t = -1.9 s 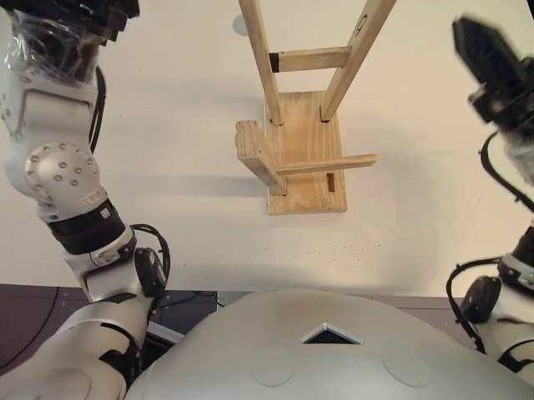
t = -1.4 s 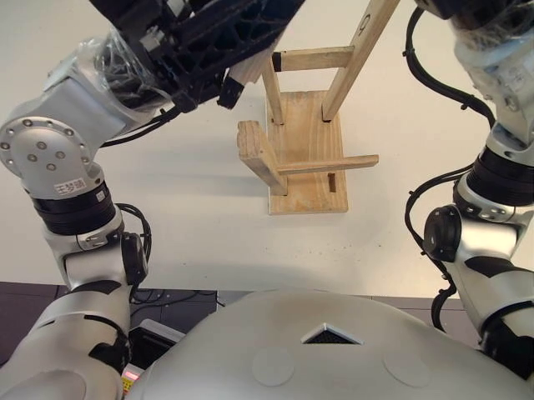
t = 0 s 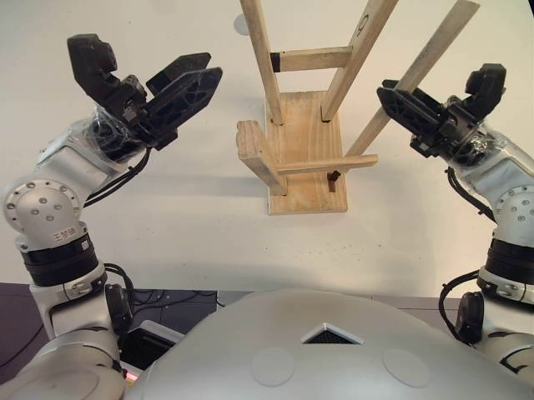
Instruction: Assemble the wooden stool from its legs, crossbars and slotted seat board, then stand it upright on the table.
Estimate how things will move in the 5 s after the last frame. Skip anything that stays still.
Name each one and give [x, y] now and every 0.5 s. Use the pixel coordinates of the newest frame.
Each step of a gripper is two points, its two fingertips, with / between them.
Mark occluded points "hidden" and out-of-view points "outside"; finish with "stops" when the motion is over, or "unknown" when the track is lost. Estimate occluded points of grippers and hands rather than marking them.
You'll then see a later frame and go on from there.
wooden stool frame: [307, 112] [307, 112] [305, 107] [302, 99] [310, 88] [298, 72] [294, 68] [296, 68] [300, 73] [305, 87] [305, 87]
wooden leg with black-taped tip: [406, 87] [400, 102] [423, 127] [405, 127] [403, 111] [385, 87] [376, 84] [368, 83] [356, 90] [364, 112] [364, 112]
left gripper: [222, 69]/[210, 54] [220, 70]/[208, 56] [228, 82]/[215, 69] [242, 95]/[229, 80] [245, 104]/[230, 87] [246, 0]/[225, 0] [334, 112]/[339, 56] [305, 114]/[311, 91] [304, 125]/[313, 100] [324, 148]/[333, 117] outside
right gripper: [377, 89]/[383, 81] [365, 114]/[372, 97] [385, 146]/[388, 122] [363, 157]/[364, 126] [364, 142]/[365, 112] [349, 123]/[350, 92] [340, 119]/[342, 88] [334, 116]/[339, 86] [322, 128]/[331, 100] [320, 180]/[328, 156] [347, 193]/[361, 154]

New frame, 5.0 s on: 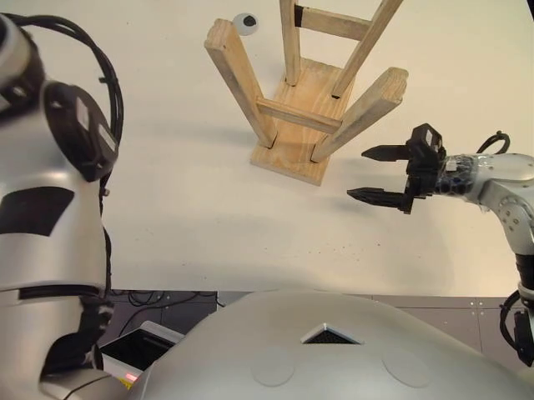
wooden stool frame: [305, 87] [313, 88] [315, 84] [312, 80] [308, 92] [304, 115] [300, 138] [294, 139] [290, 140] [295, 140] [299, 134]
wooden leg with black-taped tip: [364, 112] [373, 115] [382, 67] [383, 47] [372, 68] [355, 105] [338, 142] [331, 144] [327, 146] [329, 145] [332, 142]
left gripper: outside [270, 64]/[248, 55] [247, 131]/[233, 111] [254, 141]/[241, 116] [260, 134]/[247, 115] [252, 142]/[241, 133] [244, 149]/[235, 151] [221, 187]/[217, 173] [208, 219]/[207, 190] [236, 228]/[230, 192] [258, 225]/[246, 187]
right gripper: [347, 193]/[361, 154] [307, 207]/[315, 162] [334, 177]/[355, 140] [332, 162]/[361, 127] [330, 161]/[356, 134] [343, 163]/[358, 148] [355, 164]/[360, 162] [384, 182]/[383, 167] [403, 197]/[398, 171] [381, 202]/[383, 174] [365, 201]/[374, 174]

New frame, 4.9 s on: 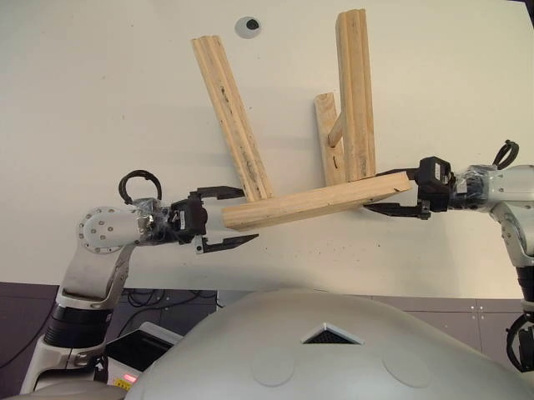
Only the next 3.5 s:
wooden stool frame: [299, 140] [300, 112] [285, 8] stops
wooden leg with black-taped tip: [331, 144] [335, 134] [349, 29] [345, 29] [340, 28] stops
left gripper: [259, 235]/[249, 193] [256, 187]/[238, 162] outside outside outside [205, 34]/[162, 43] [210, 18]/[167, 22] [209, 8]/[166, 11]
right gripper: [364, 206]/[371, 177] [372, 179]/[384, 162] outside outside outside [343, 57]/[380, 59] [343, 50]/[377, 50] [341, 40]/[372, 40]

